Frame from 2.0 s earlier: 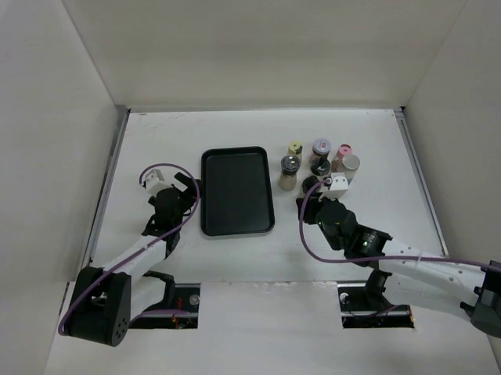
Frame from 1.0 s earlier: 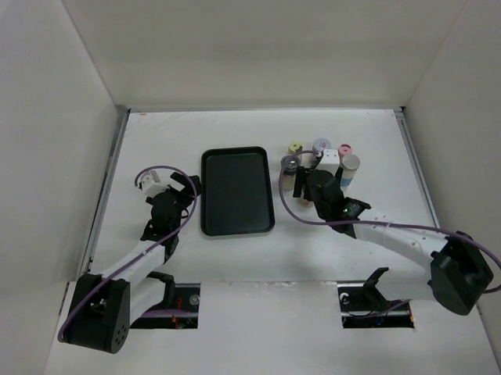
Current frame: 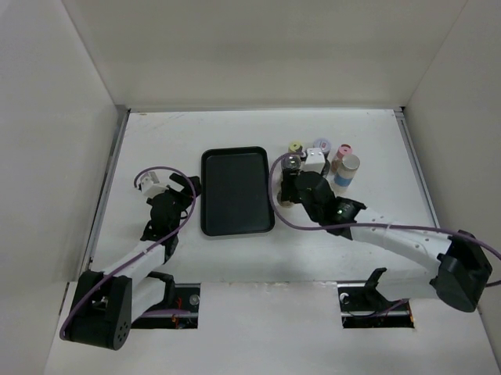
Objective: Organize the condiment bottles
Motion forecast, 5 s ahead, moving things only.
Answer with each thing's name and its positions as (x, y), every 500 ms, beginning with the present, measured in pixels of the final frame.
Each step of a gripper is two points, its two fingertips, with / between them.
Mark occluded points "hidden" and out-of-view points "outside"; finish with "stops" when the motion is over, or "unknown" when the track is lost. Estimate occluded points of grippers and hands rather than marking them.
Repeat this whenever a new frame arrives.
black-capped brown spice bottle: (287, 193) (226, 167) (218, 162) stops
grey-topped grinder bottle: (289, 173) (289, 173) (289, 173) (289, 173) (289, 173) (288, 173) (274, 166) (249, 155) (248, 159) stops
robot's right gripper: (282, 182)/(301, 180) (218, 158)/(235, 154) (207, 157)/(225, 151) (240, 146)/(247, 144) (285, 158)/(309, 157) (276, 162)/(297, 159) (267, 154)/(285, 151) (237, 150)/(254, 146) (239, 151)/(261, 147) (299, 154)/(316, 156) (309, 160)/(331, 166)

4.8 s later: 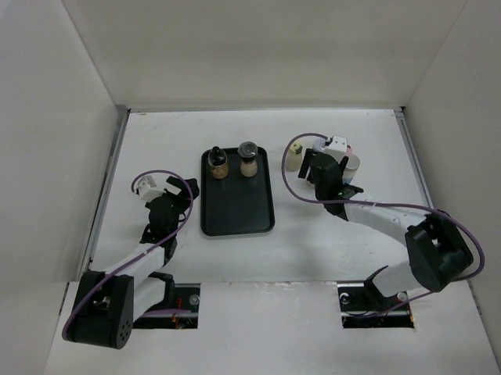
black-capped pale spice jar: (319, 173) (312, 175) (295, 177) (240, 185) (220, 188) stops
tall white bottle with blue label: (347, 172) (347, 172) (347, 172) (347, 172) (347, 172) (346, 172) (345, 172) (315, 173) (271, 175) (249, 177) (242, 179)
robot's right gripper: (307, 163)/(328, 167) (310, 157)/(330, 163) (292, 163)/(311, 165) (217, 174)/(235, 169) (207, 179)/(230, 171) (336, 141)/(351, 146) (336, 152)/(362, 160) (336, 157)/(353, 162) (267, 156)/(285, 155) (231, 167)/(247, 163) (236, 160)/(259, 153)

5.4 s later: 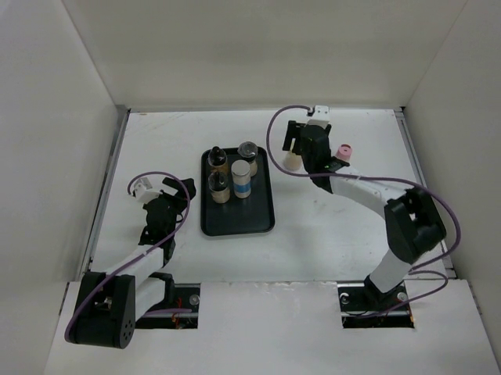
yellow-capped bottle: (294, 155) (292, 156) (266, 184) (227, 209) (214, 215) stops
white-lidded sauce jar: hidden (320, 152) (320, 152) (320, 152) (320, 152) (320, 152) (320, 152) (319, 152) (316, 156) (283, 181) (247, 204)
robot's right gripper: (287, 135)/(309, 137) (288, 147)/(301, 147) (271, 171)/(285, 169) (218, 206)/(230, 199) (199, 214)/(219, 201) (265, 158)/(272, 157) (314, 148)/(335, 153) (309, 140)/(330, 145) (311, 142)/(327, 145) (277, 170)/(296, 169) (234, 200)/(252, 194)

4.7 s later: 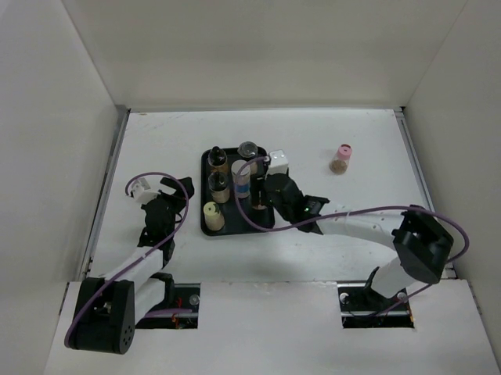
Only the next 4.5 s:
white-lidded sauce jar: (259, 196) (234, 212) stops
pink-capped bottle: (341, 159) (341, 159) (341, 159) (341, 159) (336, 158) (301, 155) (258, 201) (255, 209) stops
robot's left gripper: (174, 194)/(189, 178) (174, 193)/(189, 177) (174, 193)/(189, 177) (176, 193)/(190, 177) (176, 194)/(191, 178) (176, 194)/(191, 178) (175, 196)/(191, 180) (174, 197)/(190, 181) (170, 193)/(186, 177) (161, 189)/(178, 170)
robot's right gripper: (251, 188)/(269, 183) (225, 207)/(242, 200) (250, 179)/(263, 176) (336, 139)/(358, 147) (338, 146)/(351, 151) (300, 144)/(314, 146) (251, 192)/(264, 188) (246, 201)/(271, 192) (297, 178)/(322, 181) (309, 178)/(331, 185)

